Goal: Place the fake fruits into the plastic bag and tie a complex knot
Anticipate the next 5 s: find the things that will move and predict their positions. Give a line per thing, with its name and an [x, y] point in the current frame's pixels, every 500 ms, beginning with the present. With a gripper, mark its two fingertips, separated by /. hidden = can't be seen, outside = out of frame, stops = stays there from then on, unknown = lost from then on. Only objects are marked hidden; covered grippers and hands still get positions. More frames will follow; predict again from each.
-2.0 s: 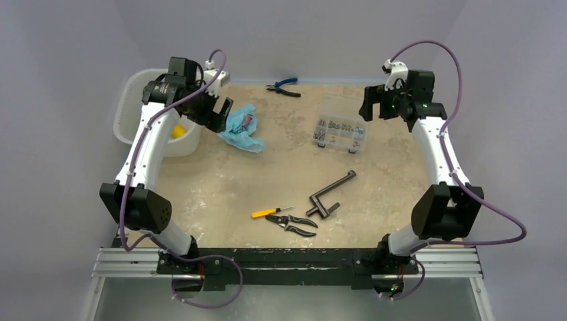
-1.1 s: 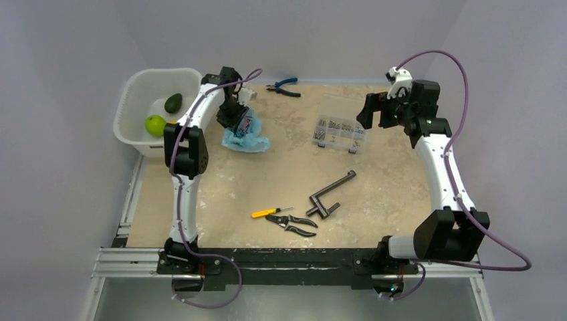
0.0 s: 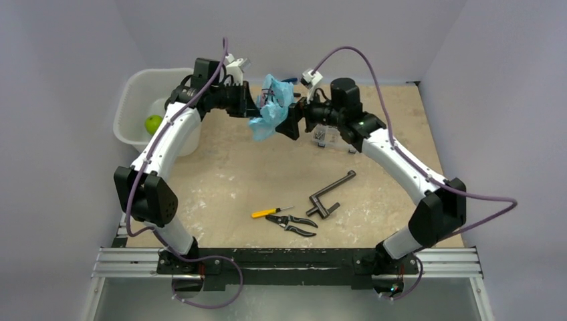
light blue plastic bag: [271, 106] [274, 104] [286, 113] [292, 116] [297, 122] [305, 130] [308, 139] [311, 147] [292, 146] [299, 150] [305, 142]
robot's left gripper: [261, 114]/[262, 115] [262, 107]/[262, 107] [266, 112]/[267, 113] [227, 99]/[240, 101] [260, 105]/[280, 129] [235, 107]/[243, 114] [285, 113]/[290, 142] [289, 129]/[289, 130] [256, 113]/[256, 114] [276, 119]/[276, 119] [242, 87]/[251, 100]
robot's right gripper: [277, 127]/[293, 112] [282, 106]/[300, 93] [292, 131]/[293, 130] [313, 118]/[314, 117] [308, 122]/[308, 121] [320, 136]/[320, 135] [316, 138]/[316, 137] [319, 143]/[319, 142] [340, 138]/[340, 137] [292, 141]/[297, 109] [284, 126]/[284, 125]

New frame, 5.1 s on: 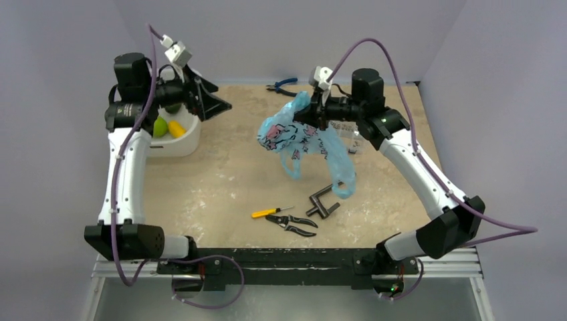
light blue plastic bag: [307, 139] [304, 147] [299, 135] [289, 123] [290, 136] [291, 134] [289, 138] [286, 142] [289, 137] [300, 128] [303, 129]
robot's left gripper: [220, 88]/[233, 105] [264, 130]/[264, 162] [256, 150]/[256, 151] [261, 130]/[262, 130] [266, 129]/[267, 129] [264, 131]/[264, 130] [236, 141]/[246, 132] [243, 164]/[251, 191] [258, 153]/[266, 178] [263, 137]/[271, 157] [257, 130]/[258, 131]
robot's right gripper: [291, 117]/[292, 116] [286, 127]/[286, 125] [303, 101]/[307, 90] [319, 93]/[339, 73] [307, 156]/[324, 144] [324, 142]/[325, 142] [342, 148]/[343, 147] [331, 152]/[331, 152] [316, 124]/[316, 124] [313, 118]/[313, 119] [324, 117]/[324, 117]

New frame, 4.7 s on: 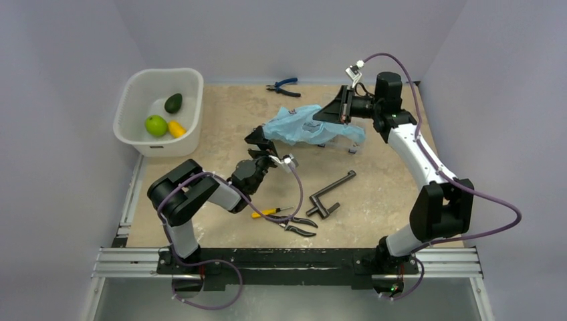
light blue plastic bag: [309, 128] [299, 131] [302, 149] [304, 155] [297, 149] [295, 152] [288, 155] [271, 145] [263, 142] [268, 151] [271, 149]
robot's left gripper: [262, 126]/[273, 141] [246, 126]/[247, 127] [259, 146]/[260, 147] [272, 143]/[272, 143] [257, 125]/[264, 138] [262, 134]/[262, 167] [263, 117]/[263, 119] [256, 95]/[256, 95] [255, 86]/[270, 91] [250, 117]/[265, 143] [287, 180]/[286, 208]
robot's right gripper: [314, 116]/[314, 117] [334, 118]/[334, 119] [341, 112]/[356, 102] [284, 157]/[291, 129] [285, 148]/[285, 146] [284, 140]/[285, 139] [286, 143]/[286, 142] [307, 133]/[308, 131] [305, 149]/[320, 134] [307, 158]/[325, 144] [312, 170]/[319, 165]

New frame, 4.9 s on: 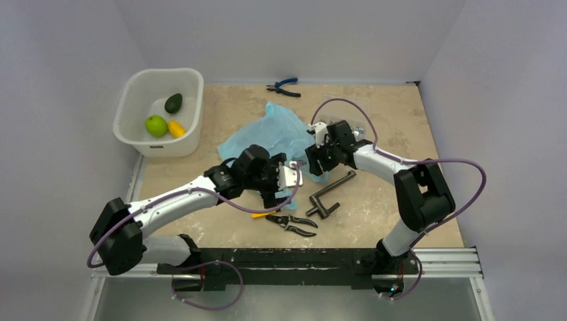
light blue plastic bag: [268, 150] [280, 145] [286, 144] [285, 157] [287, 170] [290, 148] [289, 133] [284, 129] [281, 137] [282, 143] [283, 146]
robot's left gripper: [283, 171]/[286, 200] [264, 194]/[264, 195] [250, 156]/[250, 157] [263, 145]/[262, 146] [275, 138]/[275, 139] [235, 86]/[250, 103] [272, 113]/[292, 130] [272, 122]/[273, 122] [276, 128]/[277, 129] [284, 130]/[284, 131] [283, 130]/[283, 131]
robot's right gripper: [311, 171]/[322, 163] [320, 162]/[321, 162] [330, 165]/[344, 147] [290, 155]/[298, 123] [270, 166]/[270, 141] [285, 116]/[286, 116] [284, 107]/[285, 106] [305, 118]/[307, 116] [311, 124]/[331, 96] [297, 131]/[308, 98] [321, 127]/[341, 92]

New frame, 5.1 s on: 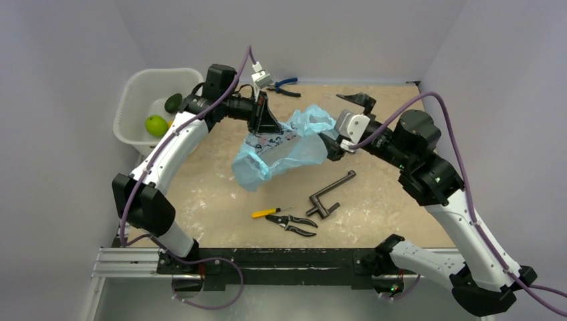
light blue plastic bag: [283, 147] [278, 154] [277, 158] [276, 165] [279, 165] [275, 174] [279, 145] [281, 138] [282, 155] [285, 160] [284, 146]
robot's left gripper: [284, 131]/[284, 131] [288, 139]/[288, 140] [283, 149]/[283, 150] [290, 151]/[289, 152] [276, 139]/[275, 154] [272, 113]/[275, 128] [286, 169]/[285, 177] [230, 140]/[235, 157] [269, 124]/[289, 147] [267, 131]/[289, 151] [237, 149]/[251, 157]
robot's right gripper: [319, 131]/[336, 95] [300, 145]/[302, 111] [319, 135]/[331, 99] [299, 159]/[300, 125] [301, 136]/[302, 135] [292, 131]/[293, 131] [298, 123]/[299, 122] [315, 130]/[316, 130] [312, 125]/[312, 125] [311, 123]/[312, 123] [318, 124]/[319, 124]

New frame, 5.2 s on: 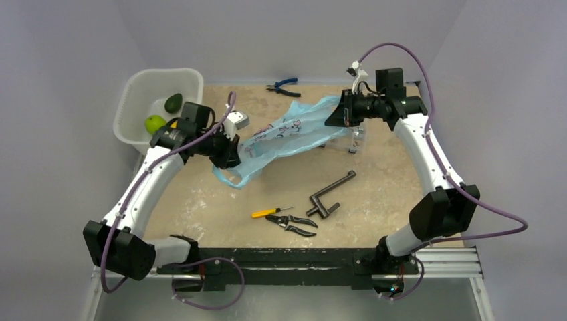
light blue plastic bag: [283, 137] [282, 156] [282, 166] [282, 169] [278, 164] [276, 158] [273, 156] [267, 155] [262, 160] [259, 163] [259, 164]
robot's left gripper: [241, 164]/[242, 164] [252, 170]/[252, 170] [248, 168]/[248, 168] [250, 163]/[250, 163] [237, 132]/[242, 142] [251, 99]/[264, 131] [272, 153]/[268, 178] [268, 178]/[268, 179] [238, 210]/[237, 210] [269, 164]/[263, 182] [174, 54]/[201, 69]
robot's right gripper: [326, 123]/[327, 123] [318, 157]/[319, 157] [306, 134]/[322, 115] [280, 176]/[285, 154] [277, 153]/[277, 153] [278, 147]/[278, 147] [276, 144]/[276, 144] [278, 145]/[278, 145] [303, 131]/[303, 131] [299, 148]/[300, 148] [300, 148]/[301, 148]

